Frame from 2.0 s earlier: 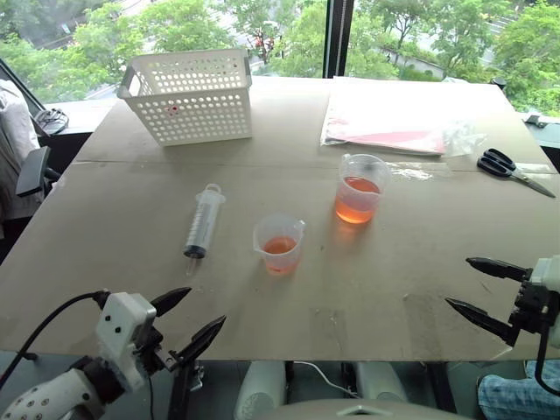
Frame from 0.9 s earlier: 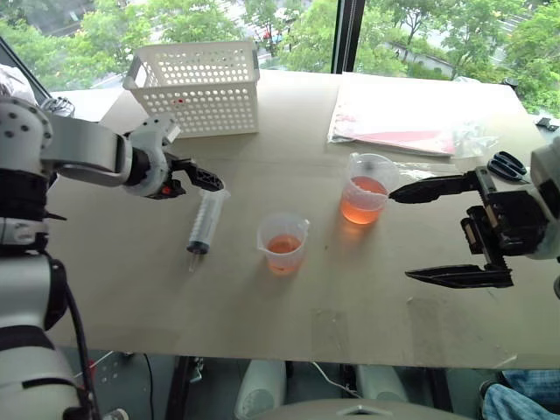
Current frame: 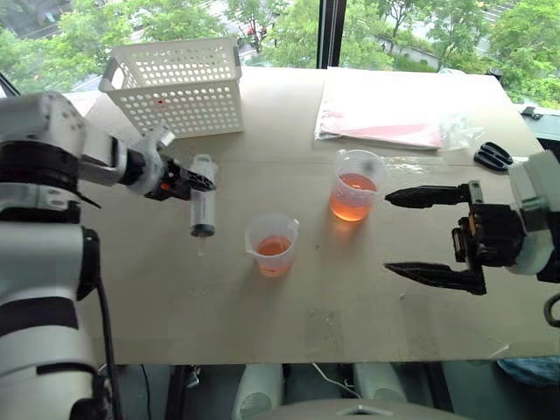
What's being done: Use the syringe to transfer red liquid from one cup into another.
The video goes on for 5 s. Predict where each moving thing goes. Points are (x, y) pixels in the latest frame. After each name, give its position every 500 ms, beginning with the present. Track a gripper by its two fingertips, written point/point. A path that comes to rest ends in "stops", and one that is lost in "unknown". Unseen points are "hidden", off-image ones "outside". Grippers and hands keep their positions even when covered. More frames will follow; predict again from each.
clear plastic syringe: (203, 201) (324, 90) (382, 121) (380, 146) (380, 155) (380, 154) (376, 149) (376, 146) (380, 141) (379, 131) (356, 97)
left gripper: (208, 185)/(216, 187) (329, 84)/(339, 89) (382, 107)/(394, 123) (382, 134)/(392, 149) (383, 144)/(393, 159) (382, 143)/(393, 159) (377, 138)/(389, 153) (375, 137)/(388, 152) (378, 138)/(390, 153) (376, 124)/(391, 138) (354, 84)/(374, 92)
right gripper: (384, 198)/(383, 265) (431, 115)/(396, 156) (453, 100)/(409, 127) (440, 97)/(399, 123) (421, 103)/(393, 121) (405, 107)/(396, 114) (398, 100)/(392, 105) (397, 95)/(391, 100) (402, 86)/(396, 92) (418, 82)/(401, 94) (433, 87)/(401, 111)

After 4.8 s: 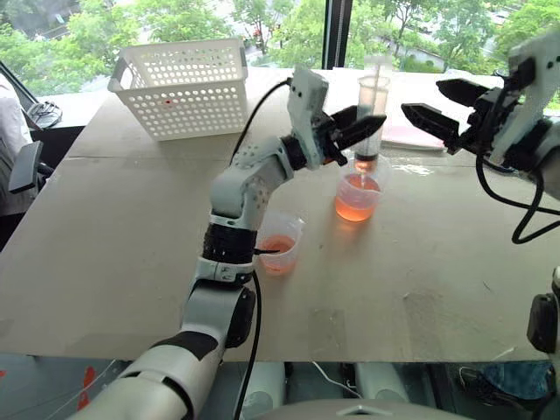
clear plastic syringe: (370, 121) (336, 61) (308, 110) (280, 160) (274, 186) (275, 188) (277, 190) (273, 190) stops
left gripper: (368, 106)/(387, 116) (333, 52)/(354, 54) (304, 102)/(326, 111) (274, 152)/(297, 167) (268, 177)/(289, 195) (269, 180)/(291, 199) (271, 183)/(293, 202) (267, 182)/(289, 200) stops
right gripper: (436, 83)/(401, 106) (430, 94)/(401, 118) (389, 94)/(365, 126) (348, 94)/(330, 134) (327, 91)/(310, 129) (337, 71)/(315, 97) (348, 50)/(319, 66) (329, 81)/(312, 106) (286, 111)/(278, 144) (268, 129)/(267, 138) (266, 136)/(265, 146)

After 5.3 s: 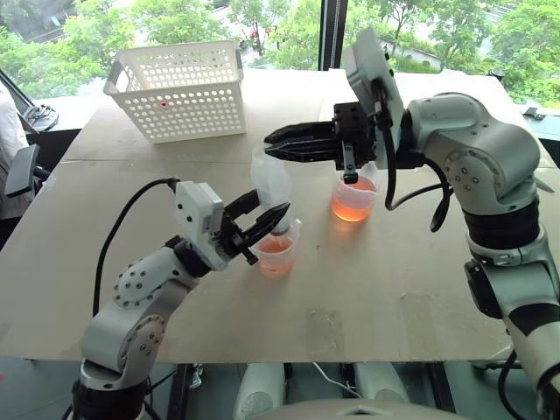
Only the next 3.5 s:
clear plastic syringe: (274, 195) (277, 205) (271, 208) (241, 165) (205, 183) (197, 226) (211, 229) (214, 228)
left gripper: (268, 187)/(290, 203) (267, 191)/(292, 206) (262, 194)/(288, 210) (227, 152)/(257, 163) (201, 169)/(220, 174) (194, 207)/(206, 208) (185, 216)/(208, 200) (162, 154)/(199, 166)
right gripper: (264, 140)/(264, 150) (260, 156)/(261, 166) (255, 161)/(255, 171) (284, 123)/(286, 176) (337, 161)/(340, 221) (374, 210)/(378, 272) (382, 208)/(384, 273) (433, 215)/(423, 262)

